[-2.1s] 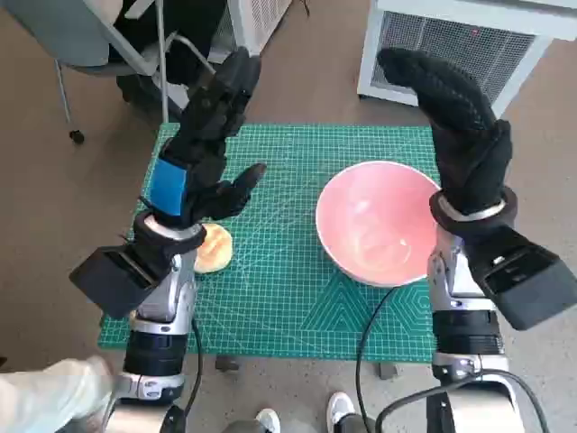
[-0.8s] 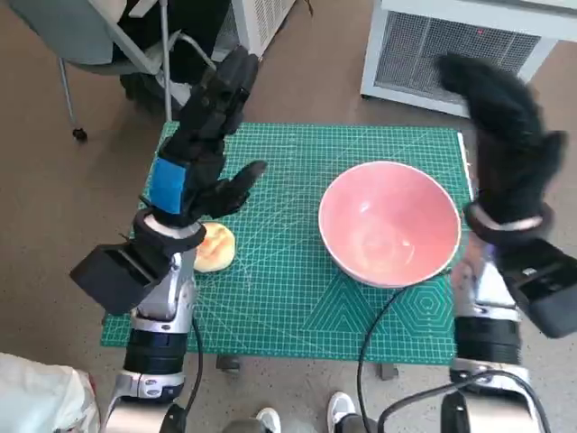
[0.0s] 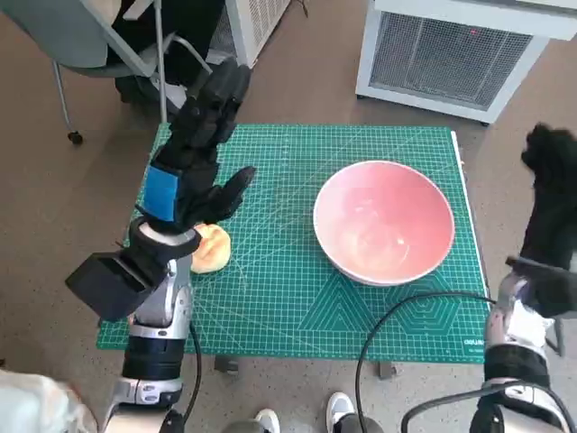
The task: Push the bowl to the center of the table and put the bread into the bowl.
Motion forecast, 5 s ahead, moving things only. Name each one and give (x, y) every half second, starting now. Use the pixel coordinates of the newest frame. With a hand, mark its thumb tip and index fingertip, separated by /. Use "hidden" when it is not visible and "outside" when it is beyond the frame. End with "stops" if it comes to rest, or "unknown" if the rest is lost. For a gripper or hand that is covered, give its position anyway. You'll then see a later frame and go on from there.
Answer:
pink bowl: (386, 224) (386, 224) (378, 222) (356, 217) (333, 215) (321, 214) stops
left robot hand: (252, 170)/(245, 69) (242, 171)/(234, 71) (232, 171)/(222, 74) (219, 178)/(210, 81) (206, 186)/(194, 87) (183, 205)/(177, 107) (143, 245)/(153, 153) (107, 295)/(157, 220) (106, 315)/(168, 258) (112, 324)/(174, 278) (126, 323)/(179, 289)
right robot hand: (575, 158)/(538, 131) (545, 194)/(493, 171) (502, 185)/(455, 174) (466, 168)/(426, 159) (445, 152)/(405, 145) (445, 127)/(398, 117) (477, 90)/(411, 67) (509, 102)/(396, 53) (516, 116)/(390, 66) (515, 121)/(391, 70) (517, 126)/(393, 75)

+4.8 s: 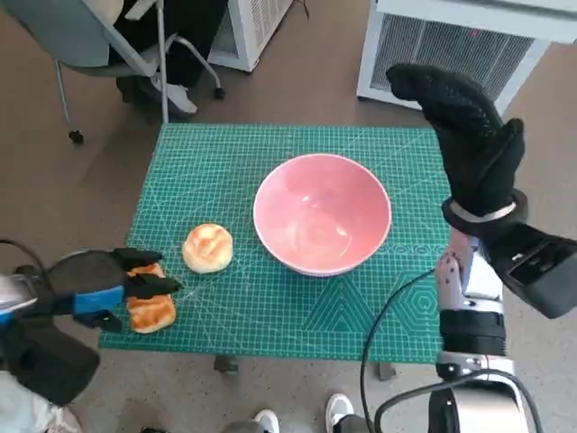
long ridged bread roll: (147, 294) (151, 292) (149, 296) (151, 242) (230, 184) (295, 170) (315, 185) (327, 206) (331, 219) (323, 223) (316, 228)
left robot hand: (119, 327)/(179, 286) (136, 318)/(179, 294) (133, 323)/(176, 300) (142, 270)/(185, 242) (212, 215)/(258, 188) (276, 199)/(323, 174) (299, 208)/(345, 184) (295, 211)/(352, 176) (266, 219)/(327, 171) (222, 233)/(275, 176) (178, 247)/(223, 180)
right robot hand: (517, 123)/(392, 71) (518, 131)/(393, 79) (515, 133)/(390, 82) (518, 137)/(392, 85) (521, 138)/(395, 85) (521, 138)/(395, 85) (523, 141)/(395, 85) (527, 146)/(397, 86) (525, 147)/(397, 88) (521, 146)/(395, 90) (516, 145)/(392, 92)

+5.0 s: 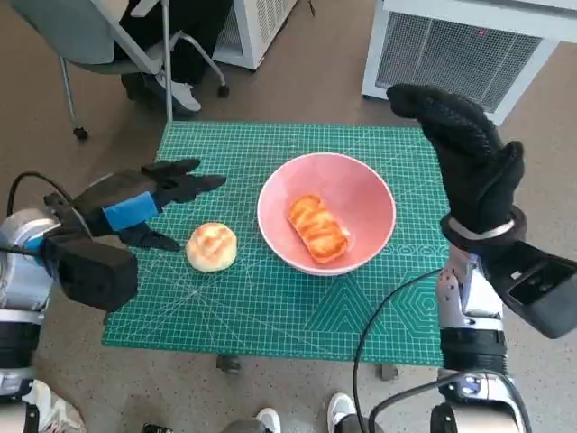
round bread bun: (207, 248) (208, 247) (209, 246) (210, 246) (198, 239) (198, 182) (264, 165) (306, 183) (307, 179) (344, 208) (342, 213)
left robot hand: (178, 247)/(223, 180) (187, 254)/(229, 197) (196, 261)/(236, 214) (205, 266)/(240, 230) (197, 258)/(226, 230) (197, 206)/(225, 171) (257, 189)/(292, 160) (292, 208)/(345, 172) (294, 208)/(352, 161) (313, 183)/(361, 108) (298, 136)/(303, 15)
right robot hand: (516, 145)/(392, 92) (516, 144)/(391, 91) (516, 143)/(390, 90) (517, 142)/(389, 89) (521, 144)/(390, 90) (519, 143)/(389, 90) (516, 143)/(388, 90) (521, 145)/(390, 89) (526, 151)/(393, 92) (529, 144)/(398, 87) (559, 116)/(416, 46)

